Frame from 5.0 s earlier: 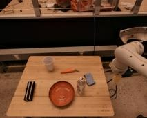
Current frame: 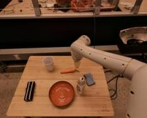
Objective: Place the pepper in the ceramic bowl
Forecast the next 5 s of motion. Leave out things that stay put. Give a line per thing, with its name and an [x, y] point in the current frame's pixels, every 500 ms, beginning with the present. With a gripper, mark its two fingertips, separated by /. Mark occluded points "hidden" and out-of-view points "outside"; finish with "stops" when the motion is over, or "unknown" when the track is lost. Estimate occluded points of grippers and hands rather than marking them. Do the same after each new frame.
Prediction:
robot's right gripper: [75, 69]/[71, 55] [73, 69]/[68, 56] [71, 70]/[67, 57] [70, 71]/[66, 59] [69, 73]/[65, 61] [69, 74]/[64, 62] [68, 75]/[64, 64] [68, 76]/[63, 64] [66, 75]/[63, 67] [66, 75]/[63, 68] [64, 73]/[64, 71]

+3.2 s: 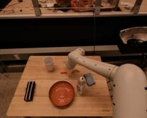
robot's right gripper: [68, 75]/[63, 64] [67, 76]/[63, 65] [67, 76]/[63, 66] [65, 74]/[63, 69] [65, 74]/[64, 72] [63, 75]/[63, 73] [61, 76]/[61, 75] [60, 79]/[60, 78] [61, 83]/[59, 79] [68, 85]/[62, 73] [74, 82]/[69, 69]

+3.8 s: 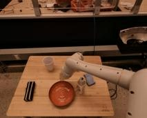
robot's right gripper: [60, 81]/[60, 80] [64, 84]/[59, 76] [73, 84]/[68, 70] [74, 80]/[69, 68] [76, 80]/[71, 68] [77, 79]/[71, 68] [78, 78]/[72, 67] [78, 78]/[73, 67] [77, 78]/[72, 66] [75, 78]/[71, 66] [75, 79]/[70, 67]

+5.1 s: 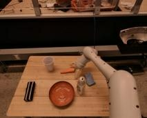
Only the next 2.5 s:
orange carrot-shaped pepper: [69, 71] [69, 71] [69, 71] [68, 72] [68, 72] [67, 74]
robot's right gripper: [74, 78]/[69, 68] [73, 78]/[68, 69] [70, 76]/[67, 71] [68, 73]/[67, 72] [68, 73]/[67, 72] [67, 75]/[67, 74]

